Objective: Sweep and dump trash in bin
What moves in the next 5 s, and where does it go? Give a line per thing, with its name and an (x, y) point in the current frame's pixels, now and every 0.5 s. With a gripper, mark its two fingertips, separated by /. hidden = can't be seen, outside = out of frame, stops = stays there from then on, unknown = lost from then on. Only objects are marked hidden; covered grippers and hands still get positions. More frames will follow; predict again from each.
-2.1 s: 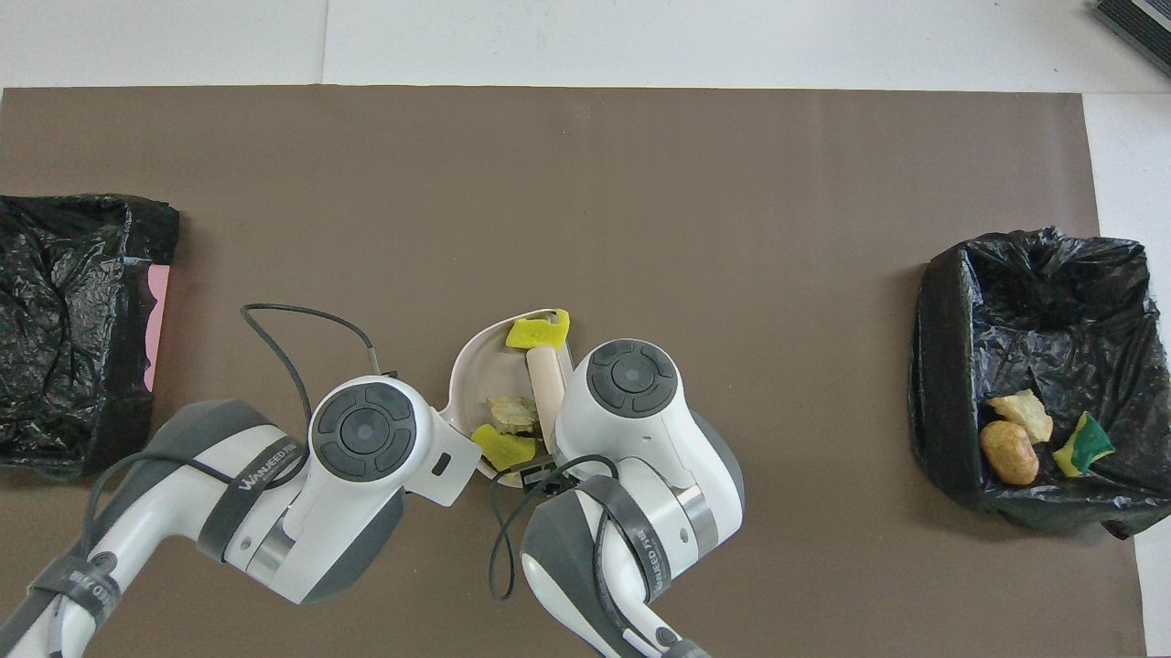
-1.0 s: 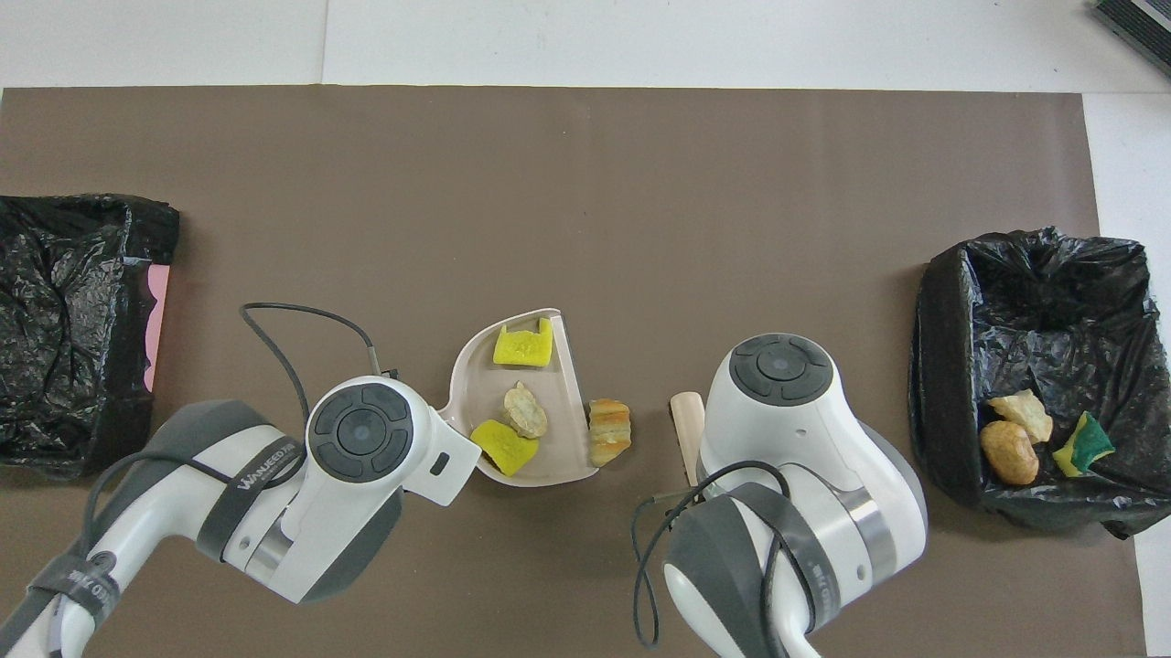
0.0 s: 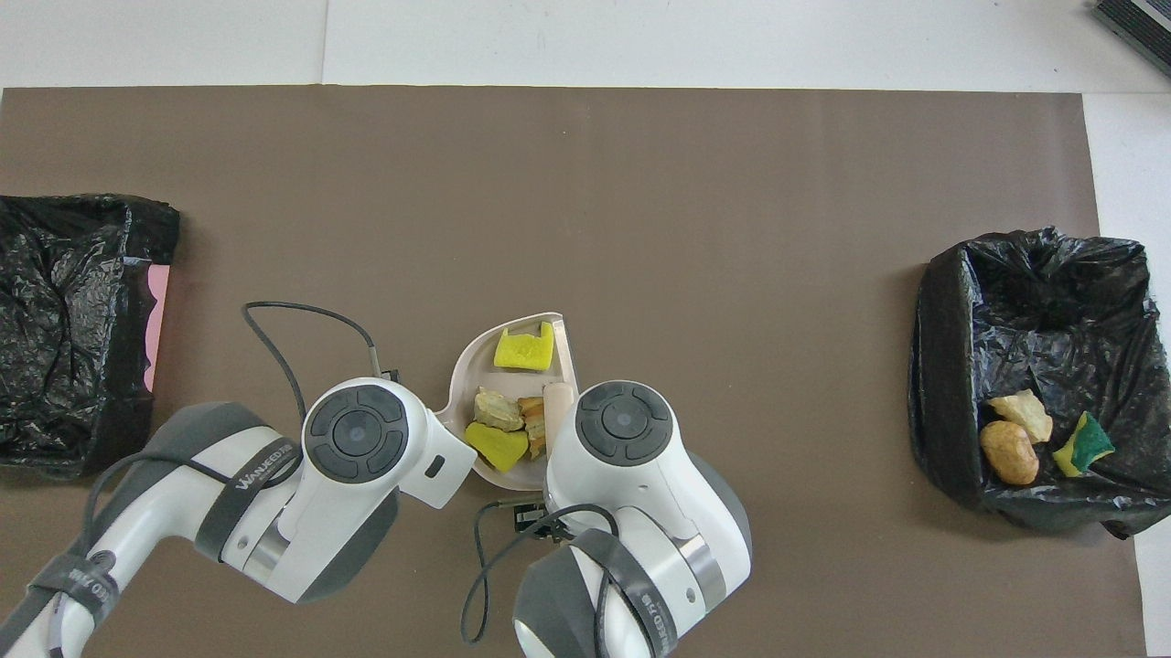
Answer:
beige dustpan: (500, 404) (487, 397) (444, 370) (349, 342) (93, 314) (0, 302) hidden hidden hidden hidden (0, 333)
beige hand brush: (565, 486) (605, 472) (624, 473) (627, 492) (579, 564) (579, 563) (591, 570) stops
notched yellow sponge piece: (523, 347) (514, 340) (471, 312) (372, 281) (126, 252) hidden hidden hidden hidden (0, 335) hidden
yellow sponge piece: (496, 446) (485, 437) (439, 411) (346, 387) (124, 380) hidden hidden hidden hidden (0, 420) hidden
pale bread piece: (498, 408) (492, 397) (448, 368) (351, 342) (115, 329) hidden hidden (62, 389) (59, 384) stops
orange-crusted bread piece: (534, 424) (545, 415) (504, 389) (412, 361) (154, 332) (8, 310) (33, 341) (59, 318) (70, 309) stops
left gripper: (413, 415)/(417, 433) (399, 406)/(403, 424) (345, 378)/(349, 397) (302, 355)/(306, 375) outside outside outside outside outside outside outside
right gripper: (558, 510)/(576, 508) (597, 496)/(616, 494) (616, 497)/(635, 496) (619, 517)/(638, 516) (572, 588)/(590, 586) (571, 585)/(590, 583) (583, 573)/(600, 573) (575, 479)/(583, 496) (636, 401)/(642, 428) (772, 349)/(781, 378) (916, 307)/(926, 337)

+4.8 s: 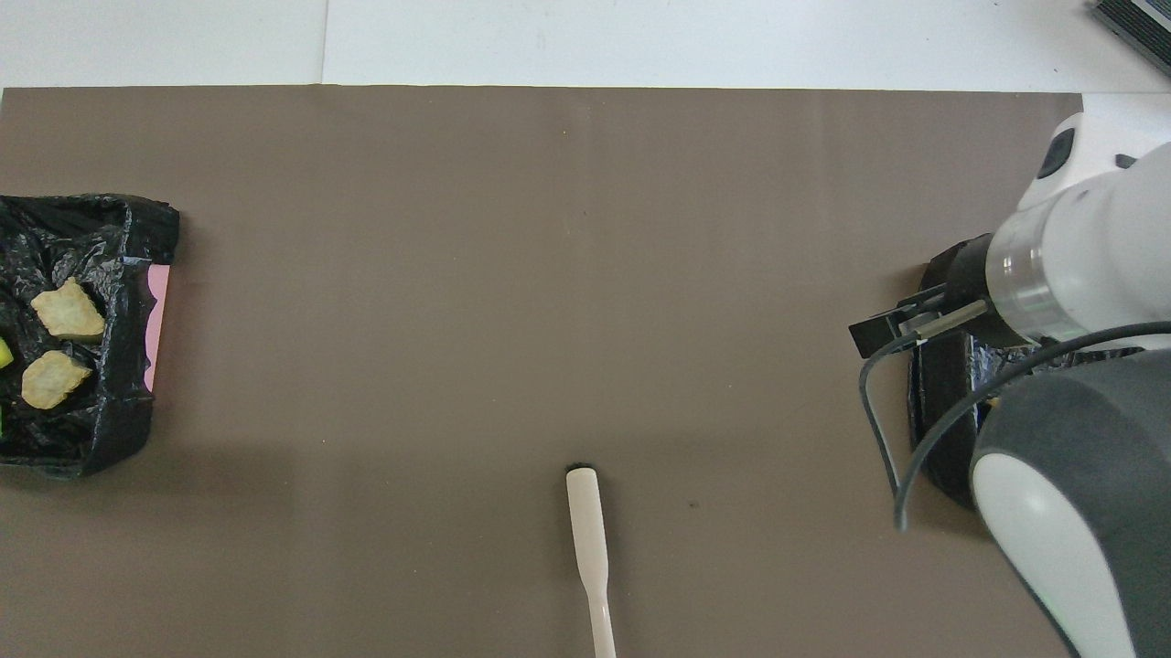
beige dustpan: hidden (4, 331) (58, 308) (286, 241) (381, 231) (470, 245) (561, 259) (575, 263) stops
left gripper: outside outside outside (198, 320)/(217, 333) (325, 324)/(345, 331) (429, 327)/(449, 332) (536, 329)/(556, 331) (554, 331)/(574, 333) (549, 333)/(579, 335) (504, 329)/(538, 338) (298, 315)/(293, 344)
right gripper: (849, 327)/(860, 356) (983, 288)/(990, 319) (1021, 285)/(1026, 317) (1059, 288)/(1062, 321) (1078, 280)/(1080, 314) (1082, 280)/(1083, 314) (1086, 280)/(1088, 314) (1081, 283)/(1083, 317) stops

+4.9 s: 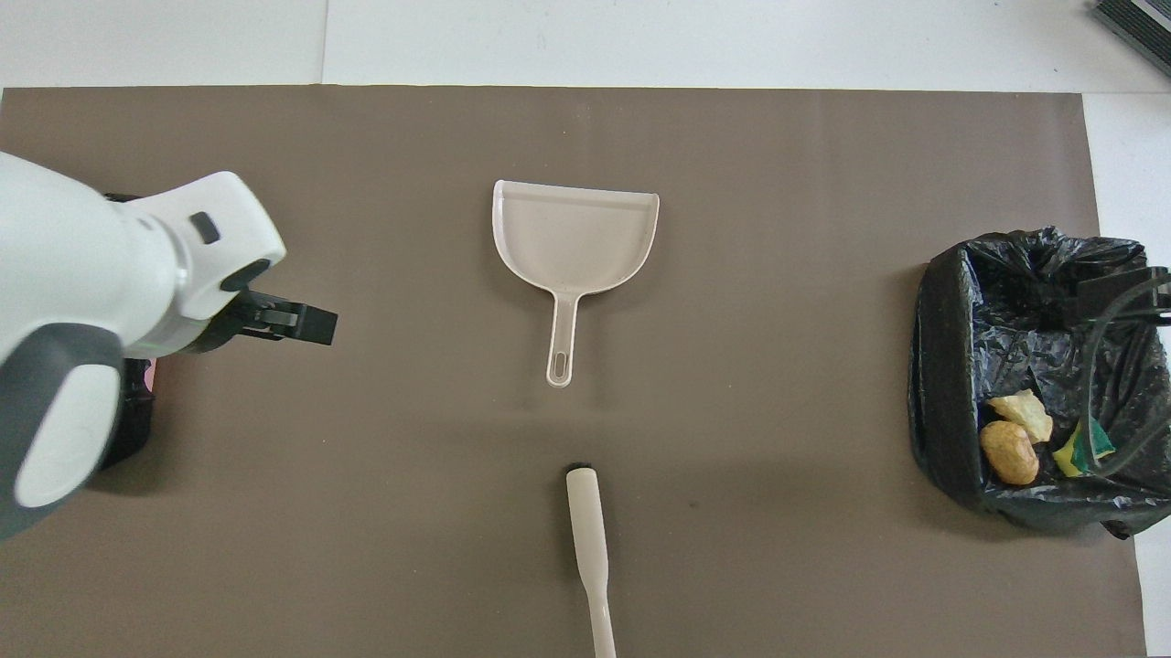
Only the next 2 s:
left gripper: (337, 314)/(331, 344) (98, 316)/(94, 344) (64, 319)/(61, 347) (67, 321)/(62, 349) (84, 323)/(78, 350)

